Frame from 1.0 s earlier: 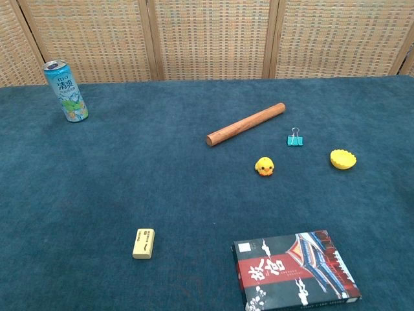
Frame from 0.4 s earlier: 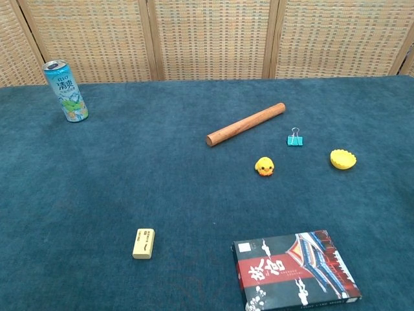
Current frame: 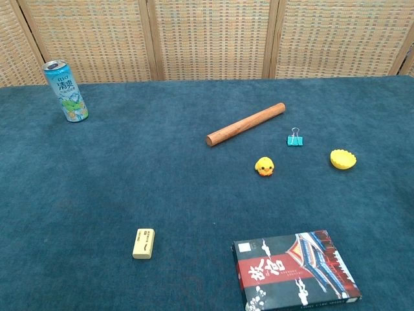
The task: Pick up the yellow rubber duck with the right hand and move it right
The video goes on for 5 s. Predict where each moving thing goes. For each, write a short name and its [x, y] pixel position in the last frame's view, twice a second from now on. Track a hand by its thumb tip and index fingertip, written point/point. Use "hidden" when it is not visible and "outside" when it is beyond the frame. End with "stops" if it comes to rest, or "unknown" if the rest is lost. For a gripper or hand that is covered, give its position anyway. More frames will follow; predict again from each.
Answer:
yellow rubber duck: [265, 167] [265, 167] [265, 167] [265, 167] [265, 167] [265, 167] [275, 150] [312, 144] [338, 155] [340, 153] [344, 148]
five-fingered robot hand: outside [382, 152]/[356, 94] [285, 165]/[268, 132] [272, 173]/[261, 146] [267, 177]/[259, 155] [265, 178]/[259, 159] [274, 160]/[269, 142] [311, 154]/[305, 137] [335, 166]/[330, 149] [338, 162]/[333, 146] [342, 157]/[338, 141]

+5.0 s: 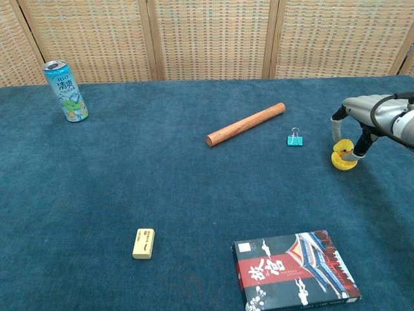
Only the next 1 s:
yellow rubber duck: [344, 148] [344, 154] [344, 157]
five-fingered robot hand: [342, 157]/[338, 141] [345, 163]/[337, 146] [345, 152]/[331, 125]

